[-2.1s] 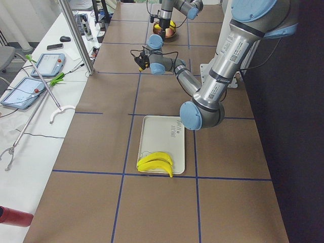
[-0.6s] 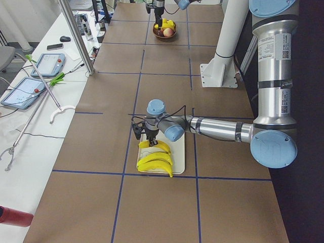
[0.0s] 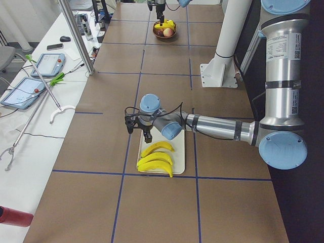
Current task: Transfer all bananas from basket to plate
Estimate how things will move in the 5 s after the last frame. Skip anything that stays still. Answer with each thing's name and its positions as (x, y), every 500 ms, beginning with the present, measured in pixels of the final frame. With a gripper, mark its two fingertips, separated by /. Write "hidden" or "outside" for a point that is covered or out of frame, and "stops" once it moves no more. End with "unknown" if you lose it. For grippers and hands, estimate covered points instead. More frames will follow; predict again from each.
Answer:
yellow banana: (165, 26) (165, 26) (165, 26) (165, 25) (165, 25) (165, 24) (162, 26) (160, 28) (161, 35) (163, 42) (164, 46)
robot's left gripper: (147, 141)/(143, 127) (145, 136)/(141, 121) (145, 135)/(141, 121) (145, 135)/(142, 121) (145, 135)/(142, 121) (146, 135)/(142, 121) (144, 130)/(141, 116) (144, 107)/(140, 93) (149, 84)/(144, 71) (154, 68)/(146, 57) (159, 58)/(151, 48)
robot's right gripper: (161, 26)/(158, 20) (165, 23)/(163, 17) (164, 26)/(164, 19) (164, 27)/(165, 21) (166, 27)/(166, 22) (166, 27)/(166, 23) (164, 25)/(164, 23) (161, 29)/(161, 26) (159, 33)/(159, 32) (161, 43)/(160, 42) (163, 49)/(162, 48)

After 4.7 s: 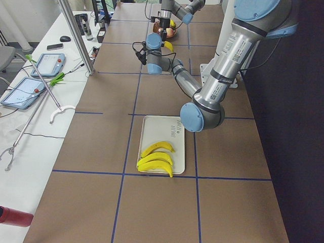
yellow banana: (164, 45) (165, 47) (166, 48) (166, 48) (163, 55) (155, 73) (146, 91) (148, 112) (152, 131) (156, 141) (156, 141)
robot's left gripper: (155, 61)/(148, 51) (160, 57)/(153, 47) (162, 55)/(155, 46) (160, 53)/(157, 49) (159, 54)/(156, 51) (151, 67)/(148, 64) (143, 98)/(140, 94) (147, 128)/(145, 124) (152, 141)/(149, 133) (151, 152)/(150, 138) (147, 166)/(151, 151)
robot's right gripper: (162, 47)/(161, 46) (163, 50)/(163, 49) (165, 51)/(164, 51) (165, 51)/(164, 51) (166, 49)/(164, 48) (163, 45)/(161, 44) (157, 40)/(157, 37) (157, 34)/(155, 29) (157, 30)/(155, 25) (155, 23)/(153, 18) (156, 10)/(152, 6)

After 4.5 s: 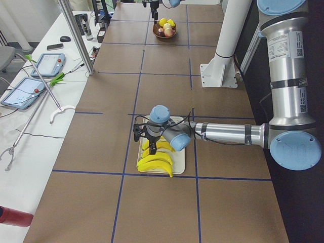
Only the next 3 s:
robot's left gripper: (151, 151)/(150, 137) (147, 165)/(151, 149) (150, 170)/(155, 153) (152, 173)/(155, 155) (154, 175)/(157, 157) stops
robot's right gripper: (155, 24)/(153, 19) (156, 12)/(152, 7) (159, 4)/outside (161, 2)/outside stops

